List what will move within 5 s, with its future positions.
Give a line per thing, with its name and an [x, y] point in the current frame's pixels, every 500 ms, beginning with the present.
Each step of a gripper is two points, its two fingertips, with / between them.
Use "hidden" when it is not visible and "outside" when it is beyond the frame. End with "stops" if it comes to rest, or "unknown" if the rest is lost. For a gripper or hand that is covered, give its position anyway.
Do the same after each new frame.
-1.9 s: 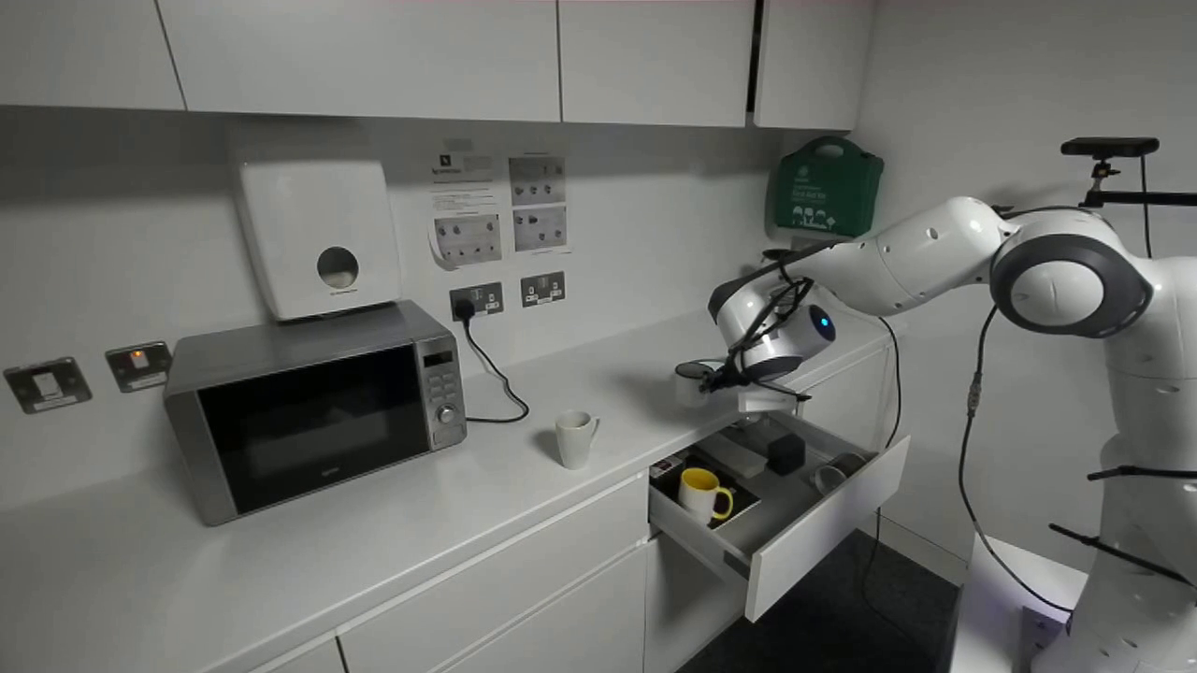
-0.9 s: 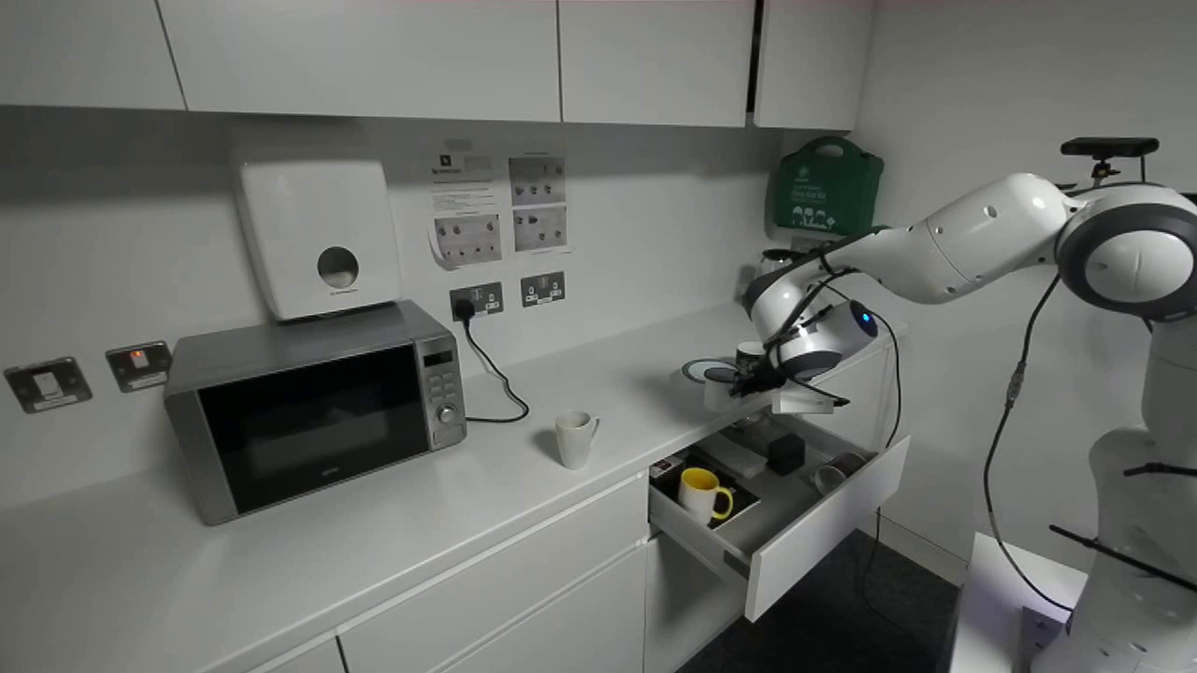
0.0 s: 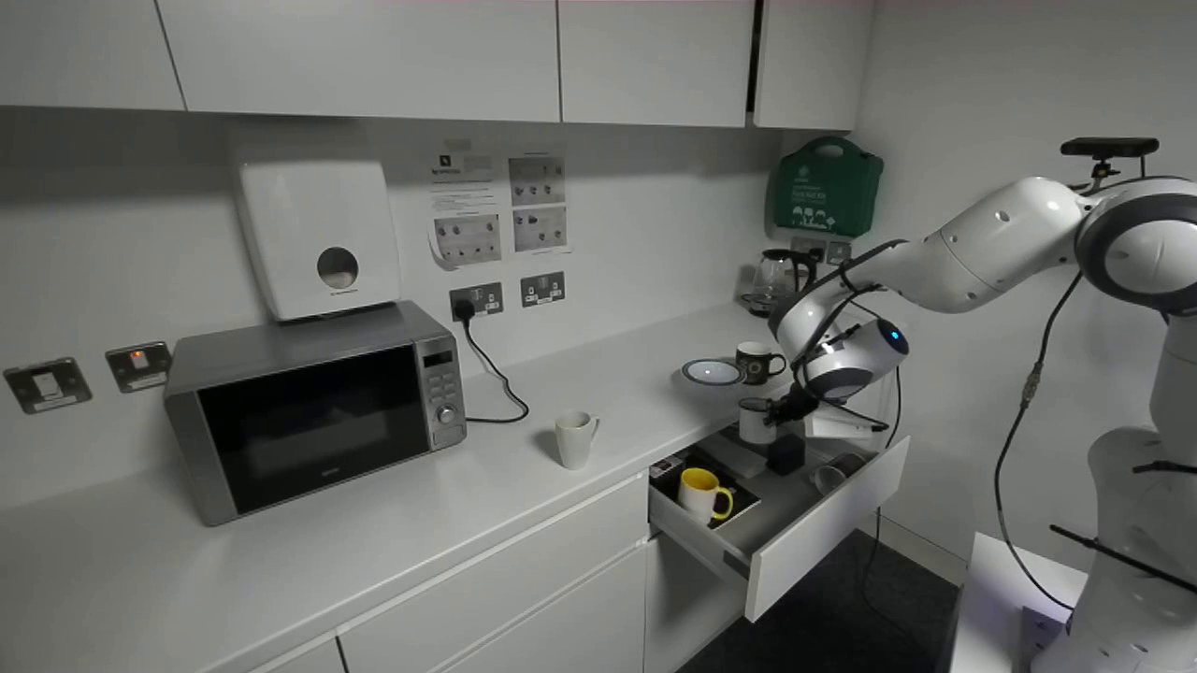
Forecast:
white enamel mug with dark rim: [756, 421] [757, 430] [754, 444] [754, 456] [751, 462] [744, 461] [740, 458] [736, 455] [735, 458] stops
gripper: [773, 425]/[768, 425] [775, 433]/[770, 432] [769, 447]/[763, 446] [772, 468]/[766, 467] [761, 461]/[756, 460] [761, 470]/[755, 470] [758, 472]/[752, 472] [748, 463]/[743, 462] [750, 464]/[745, 463] [749, 467]/[744, 467] [745, 473]/[740, 472]

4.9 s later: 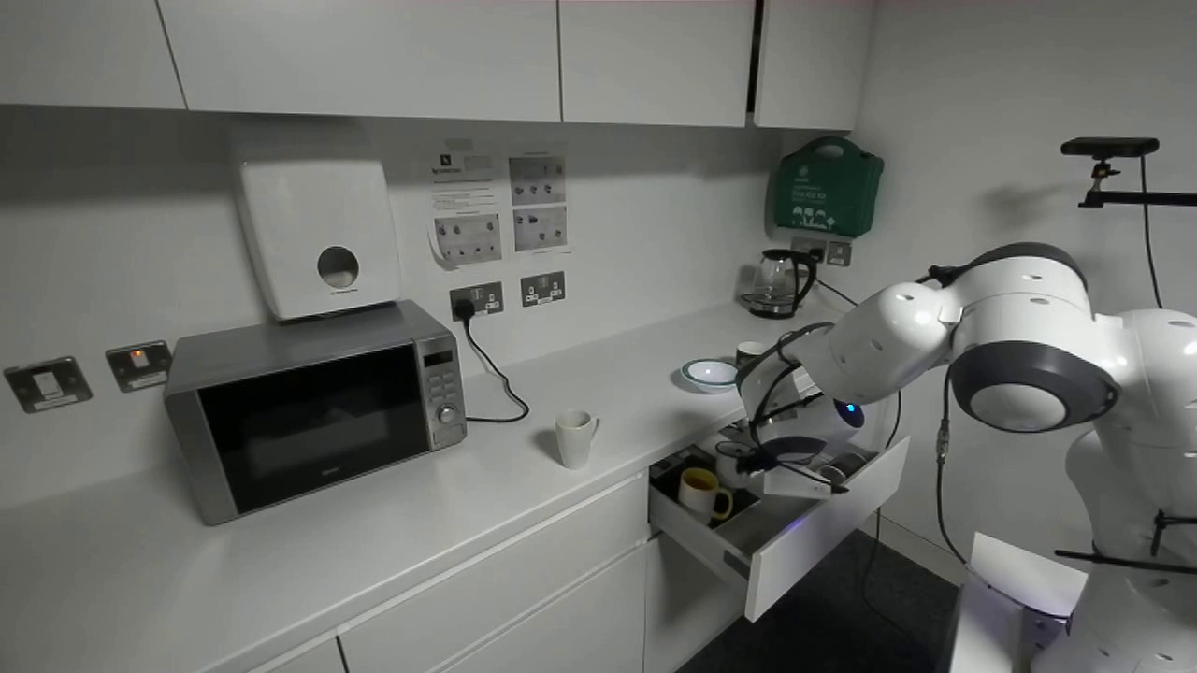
gripper: [745, 472]/[740, 471] [745, 483]/[739, 482] [746, 489]/[741, 488] [755, 489]/[735, 487] [765, 485]/[731, 482] [766, 472]/[732, 469] [776, 450]/[743, 448] [800, 431]/[768, 436] [822, 428]/[794, 438] [826, 427]/[795, 430] [813, 429]/[780, 425]

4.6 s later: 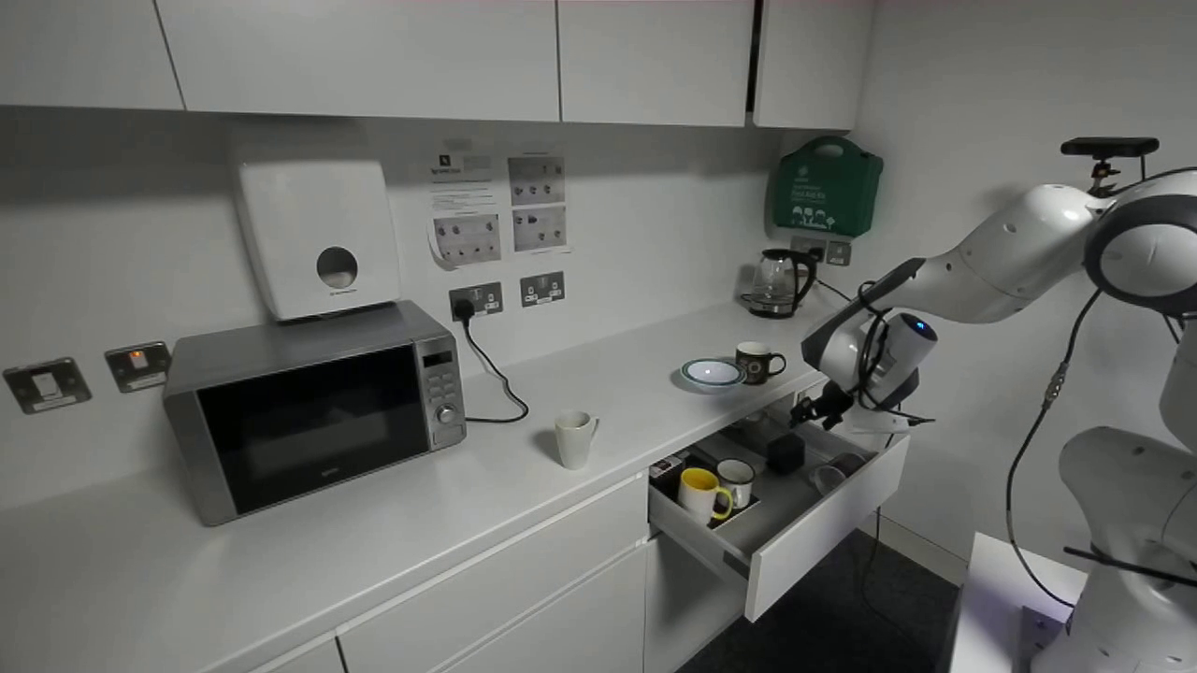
gripper: [824, 428]/[792, 428] [812, 430]/[778, 425] [813, 430]/[779, 426] [800, 433]/[765, 429] [787, 443]/[752, 436] [786, 446]/[750, 436] [781, 438]/[745, 425] [768, 420]/[734, 405] [761, 410]/[729, 394] [754, 403]/[722, 387] [749, 398]/[718, 382]

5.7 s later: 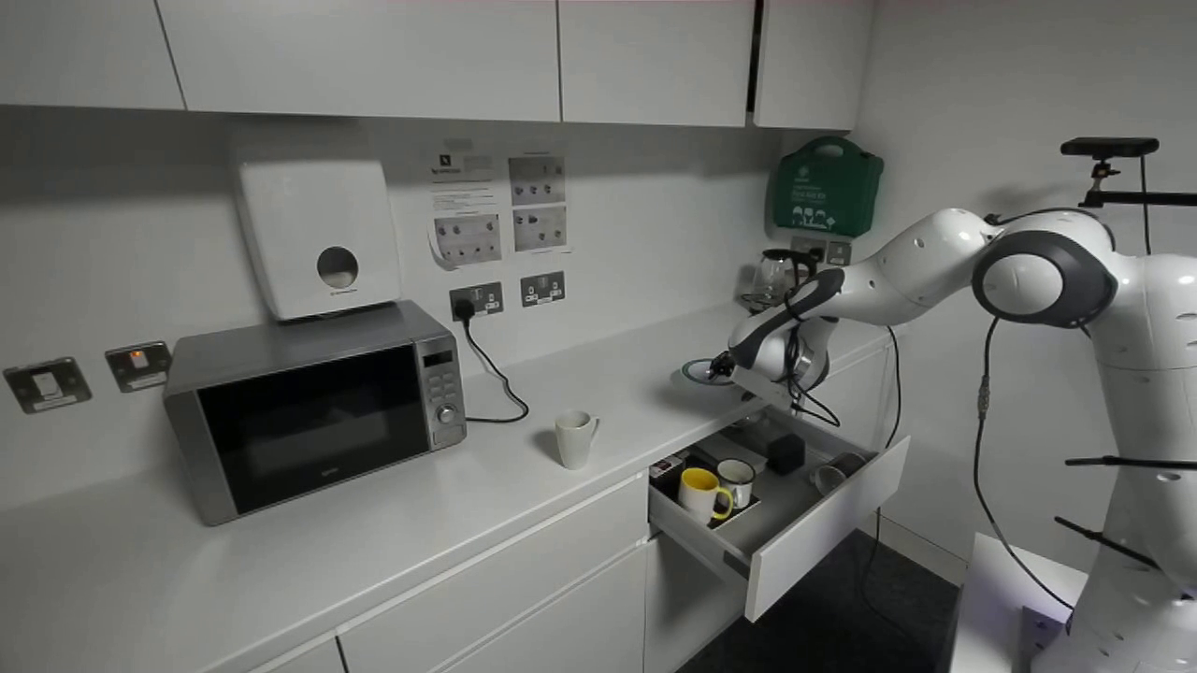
gripper: [742, 398]/[711, 381] [742, 399]/[713, 382] [743, 396]/[714, 378] [740, 390]/[711, 371] [733, 388]/[712, 374] [724, 384]/[718, 379] [724, 383]/[717, 379] [716, 383]/[710, 378] [714, 370]/[709, 364] [724, 376]/[719, 370] [730, 387]/[723, 378]

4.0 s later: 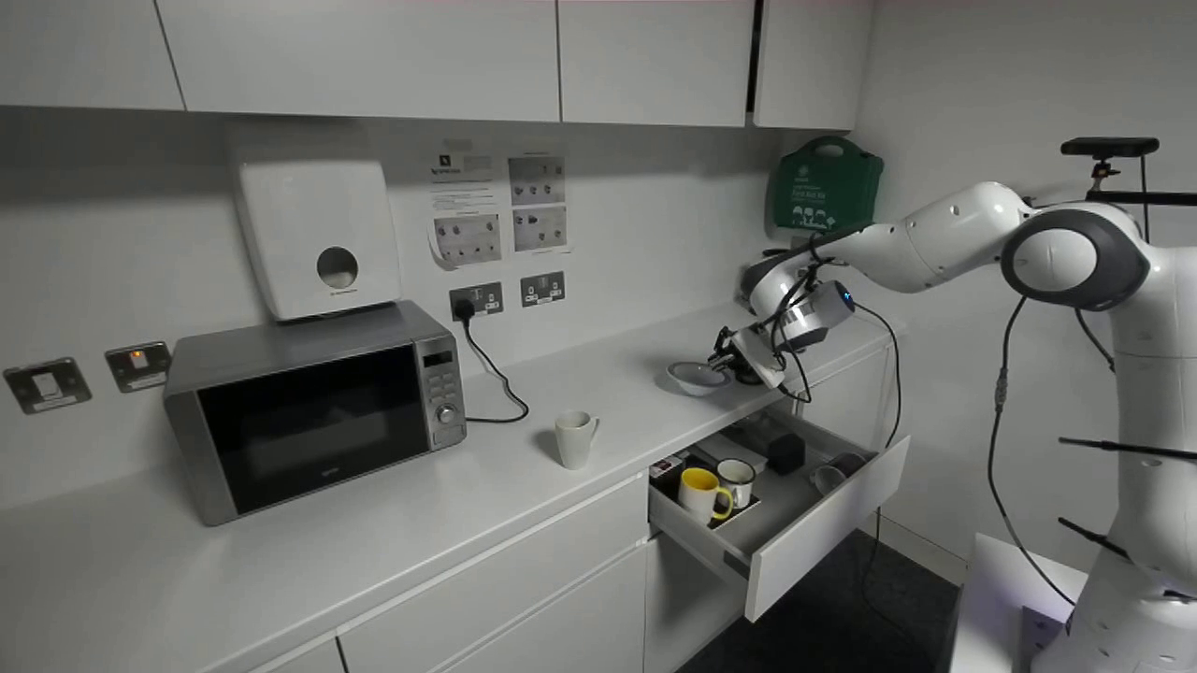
gripper: [714, 370]/[709, 364] [724, 376]/[719, 370] [730, 387]/[723, 378] [741, 397]/[721, 374] [744, 399]/[721, 371] [743, 396]/[720, 369] [737, 392]/[715, 364] [731, 396]/[709, 368] [722, 395]/[706, 375] [713, 388]/[710, 383] [709, 380]/[707, 378]

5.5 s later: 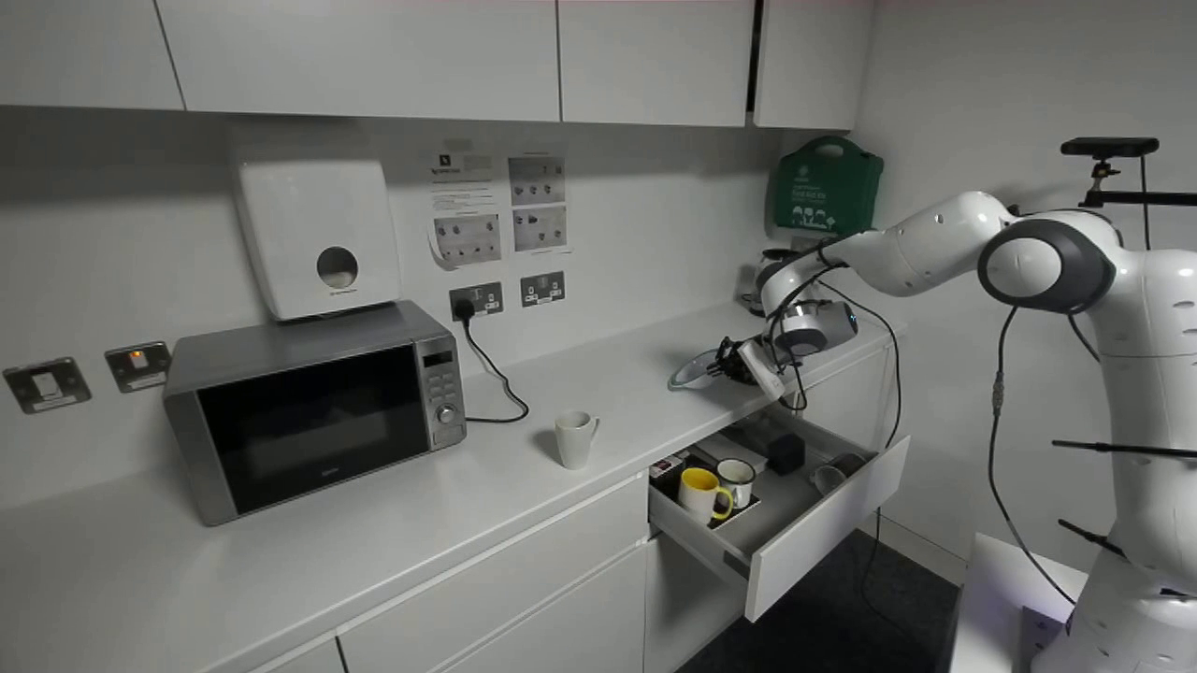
white bowl with teal rim: [700, 370] [706, 374] [716, 381] [724, 389] [730, 394] [734, 397] [742, 401] [755, 407] [767, 413] [779, 429] [789, 442]
gripper: [709, 375]/[708, 373] [719, 378]/[718, 376] [734, 387]/[733, 385] [745, 389]/[744, 387] [752, 391]/[752, 389] [759, 396]/[759, 394] [766, 400]/[766, 398] [783, 409]/[783, 406] [795, 417]/[795, 415] [805, 424]/[804, 422] [816, 439]/[815, 437]

